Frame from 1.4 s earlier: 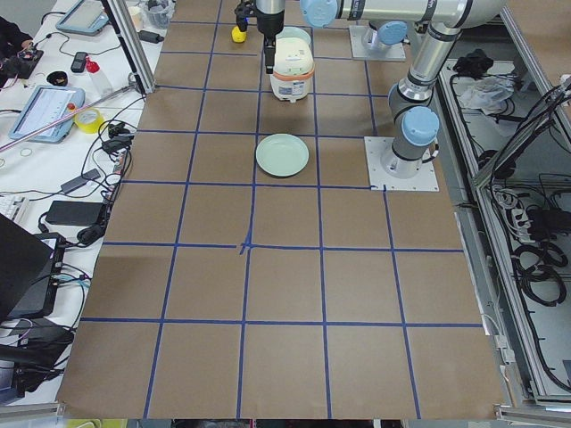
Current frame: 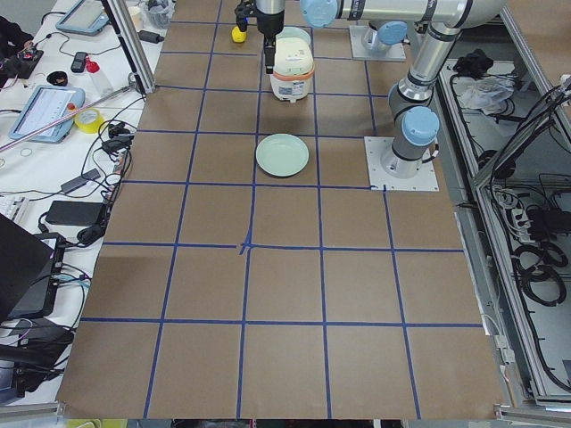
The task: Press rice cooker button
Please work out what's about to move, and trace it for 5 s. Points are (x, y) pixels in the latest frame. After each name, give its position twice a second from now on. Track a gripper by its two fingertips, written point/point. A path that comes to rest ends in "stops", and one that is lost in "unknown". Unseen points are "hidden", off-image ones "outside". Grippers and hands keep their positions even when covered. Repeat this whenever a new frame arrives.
right gripper: outside outside outside (282, 11)/(282, 10) (287, 20)/(287, 19) (288, 28)/(288, 27) (288, 34)/(288, 33) (288, 36)/(288, 35) stops

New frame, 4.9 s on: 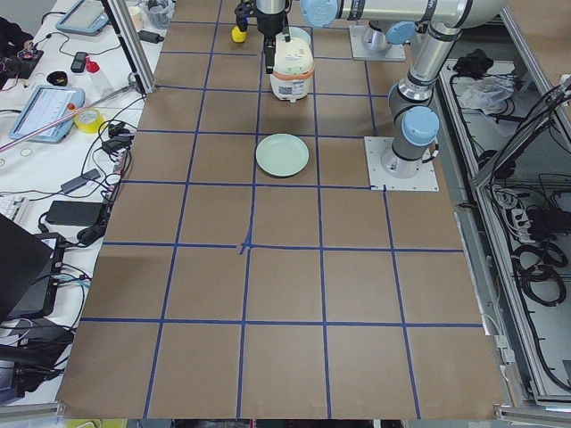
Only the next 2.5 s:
right gripper: (288, 42)/(288, 41) (287, 34)/(287, 33) (284, 25)/(284, 24) (280, 13)/(280, 12) (278, 7)/(278, 6) outside

